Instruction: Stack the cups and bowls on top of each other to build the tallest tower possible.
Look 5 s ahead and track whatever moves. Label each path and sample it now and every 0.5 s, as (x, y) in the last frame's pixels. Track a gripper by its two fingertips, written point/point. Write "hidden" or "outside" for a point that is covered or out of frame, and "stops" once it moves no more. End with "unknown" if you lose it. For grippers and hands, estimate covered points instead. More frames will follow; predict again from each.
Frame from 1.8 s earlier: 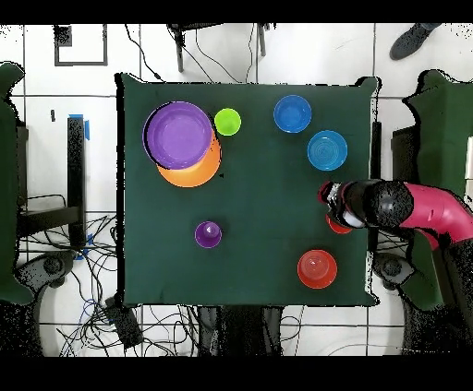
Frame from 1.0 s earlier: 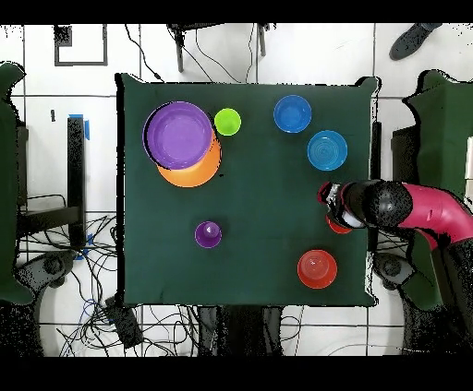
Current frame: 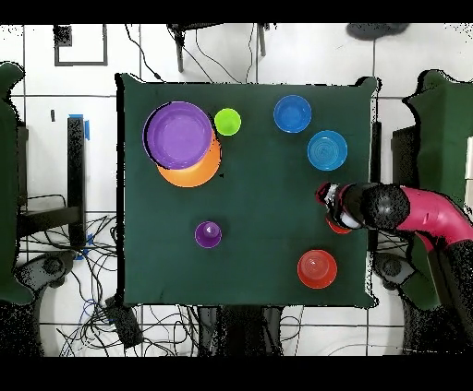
small red cup: (340, 220) (340, 220) (340, 220) (340, 220) (340, 220) (340, 220) (338, 221) (336, 220) (336, 220) (336, 221) (330, 224)
gripper: (322, 193)/(334, 199) (315, 192)/(327, 198) (312, 194)/(324, 200) (323, 194)/(335, 200) (344, 201)/(355, 208) (352, 210)/(362, 218) (342, 217)/(353, 225) (339, 218)/(350, 225) (339, 219)/(350, 226) (334, 224)/(346, 230) (332, 227)/(340, 231)

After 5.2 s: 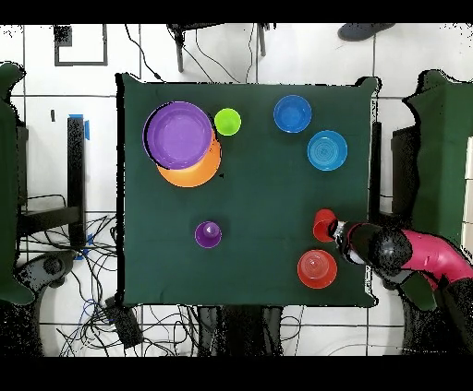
small red cup: (326, 226) (326, 225) (325, 218) (312, 205) (275, 186) (224, 167) (190, 153) (177, 147) hidden hidden hidden
gripper: (335, 228)/(336, 229) (336, 228)/(336, 228) (337, 223)/(337, 223) (329, 210)/(329, 210) (292, 190)/(292, 190) (239, 172)/(239, 172) (206, 157)/(206, 157) (186, 150)/(186, 150) (186, 147)/(186, 147) (201, 151)/(201, 151) (198, 150)/(198, 150)

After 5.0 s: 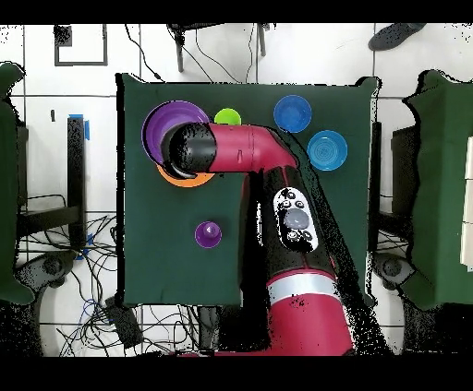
small red cup: hidden hidden hidden (172, 144) (165, 149) (162, 151) (161, 153) (161, 150) (163, 147) stops
gripper: (198, 150)/(198, 150) (195, 149)/(195, 149) (192, 148)/(192, 148) (186, 155)/(186, 155) (178, 161)/(178, 161) (175, 163)/(175, 163) (175, 166)/(175, 166) (176, 160)/(176, 160) (178, 156)/(178, 156) stops

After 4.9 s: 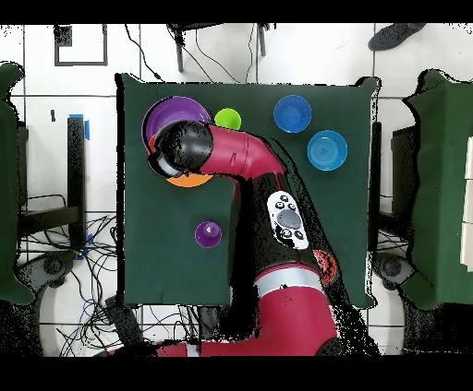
gripper: (178, 154)/(178, 154) (177, 156)/(177, 156) (177, 156)/(177, 156) (178, 159)/(178, 159) (178, 159)/(178, 159) (177, 158)/(177, 158) (173, 157)/(173, 157) (172, 161)/(172, 161) (172, 162)/(172, 162) (173, 162)/(173, 162) (177, 162)/(177, 162)

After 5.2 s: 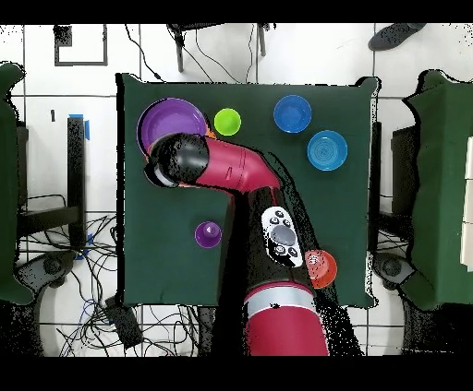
small red cup: (160, 152) (164, 146) (165, 137) (165, 132) (165, 132) (165, 132) (165, 133) hidden hidden hidden hidden
gripper: (177, 162)/(177, 162) (179, 154)/(179, 154) (179, 144)/(179, 144) (179, 139)/(179, 139) (180, 139)/(180, 139) (180, 139)/(180, 139) (179, 141)/(179, 141) (174, 143)/(174, 143) (170, 147)/(170, 147) (173, 151)/(173, 151) (178, 153)/(180, 155)

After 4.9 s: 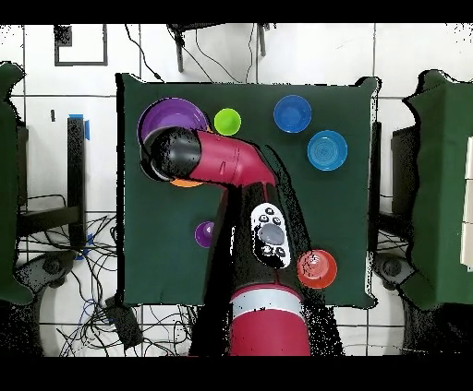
gripper: (178, 153)/(180, 155) (174, 149)/(186, 160) (173, 149)/(185, 160) (170, 141)/(183, 153) (169, 136)/(182, 148) (181, 139)/(194, 151) (221, 144)/(233, 156) (282, 146)/(294, 159) (324, 147)/(336, 159) (321, 151)/(333, 162) (319, 171)/(330, 181)

